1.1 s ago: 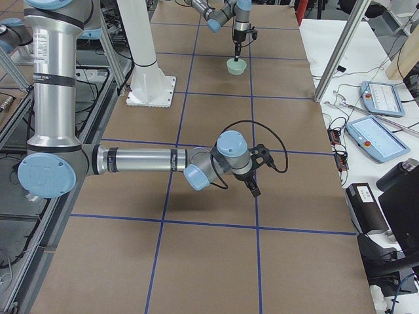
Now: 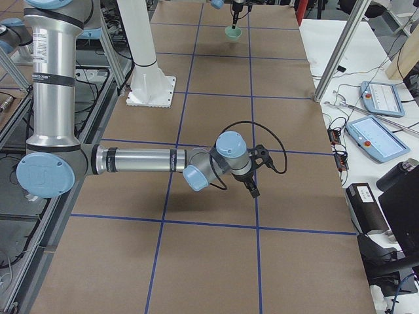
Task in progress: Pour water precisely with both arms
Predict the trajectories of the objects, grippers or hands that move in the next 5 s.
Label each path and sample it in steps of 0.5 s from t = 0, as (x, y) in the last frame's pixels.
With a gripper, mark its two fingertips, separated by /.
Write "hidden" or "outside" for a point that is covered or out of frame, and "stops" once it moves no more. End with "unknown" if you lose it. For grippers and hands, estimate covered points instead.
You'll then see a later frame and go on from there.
robot's left gripper: (234, 29)/(233, 29) (233, 29)/(233, 30) (234, 27)/(234, 30) (241, 14)/(240, 19) (243, 3)/(242, 8) outside/(243, 0) outside outside outside outside outside
robot's right gripper: (245, 175)/(255, 193) (245, 175)/(255, 193) (245, 175)/(255, 193) (247, 174)/(255, 193) (248, 178)/(254, 198) (247, 180)/(252, 200) (246, 183)/(250, 204) (246, 182)/(250, 203) (241, 185)/(245, 206) (237, 187)/(241, 208) (235, 186)/(239, 208)

